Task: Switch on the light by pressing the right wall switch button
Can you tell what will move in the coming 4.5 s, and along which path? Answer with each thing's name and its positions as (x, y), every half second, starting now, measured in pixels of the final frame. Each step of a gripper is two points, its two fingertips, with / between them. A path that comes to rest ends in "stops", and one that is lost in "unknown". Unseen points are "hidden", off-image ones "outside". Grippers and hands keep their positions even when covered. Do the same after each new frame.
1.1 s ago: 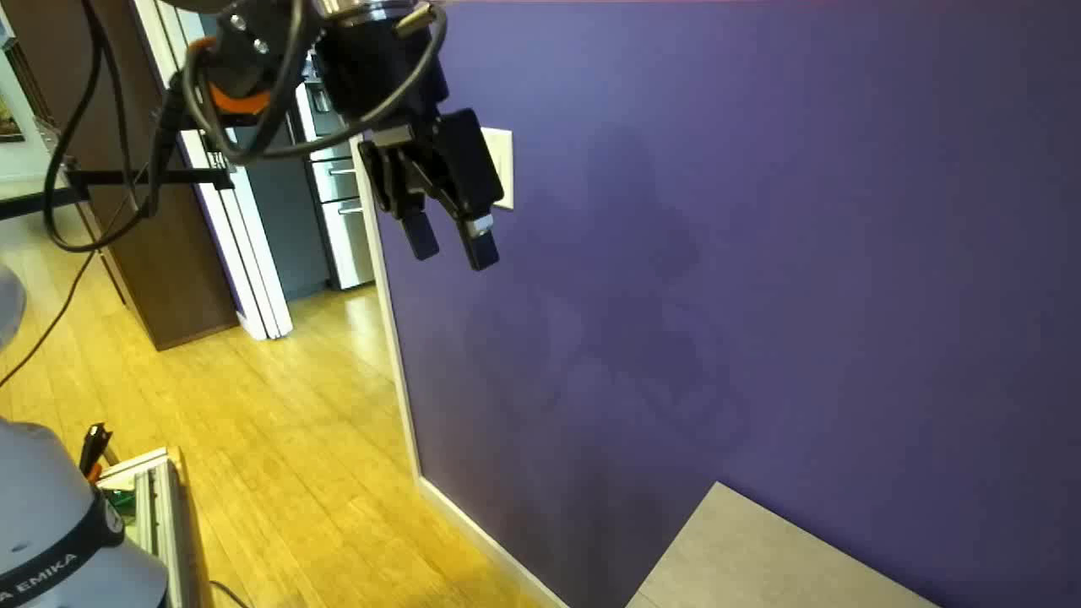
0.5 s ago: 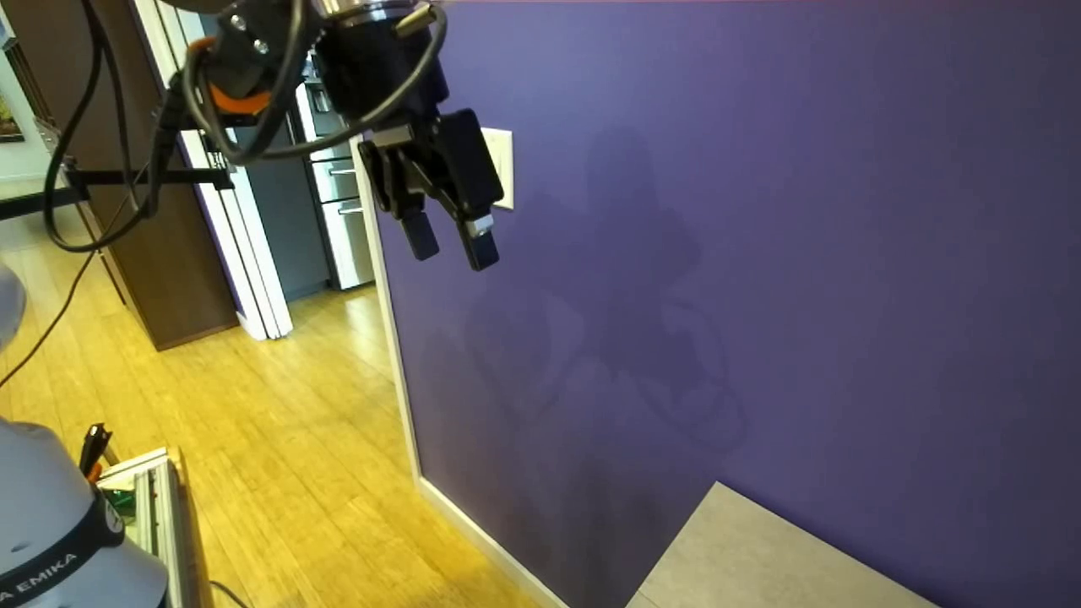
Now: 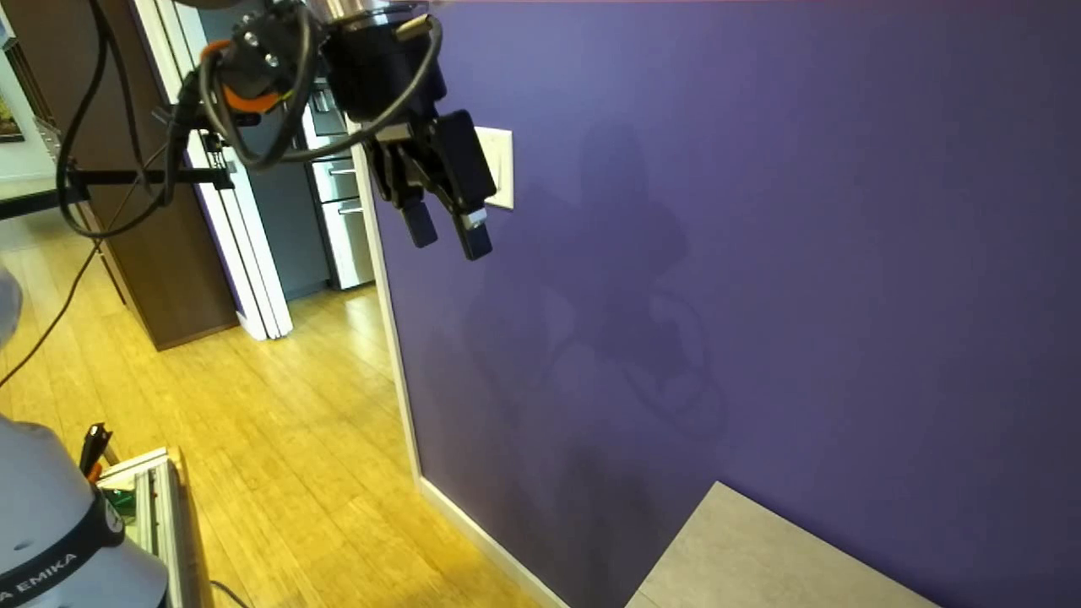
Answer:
gripper: (480, 255)/(432, 245) (449, 206)/(412, 194) (451, 192)/(423, 180) (443, 184)/(436, 179) (454, 171)/(454, 171) (480, 176)/(480, 176) (492, 180)/(492, 180) (495, 198)/(494, 198) (445, 204)/(431, 198) (344, 141)/(321, 135)

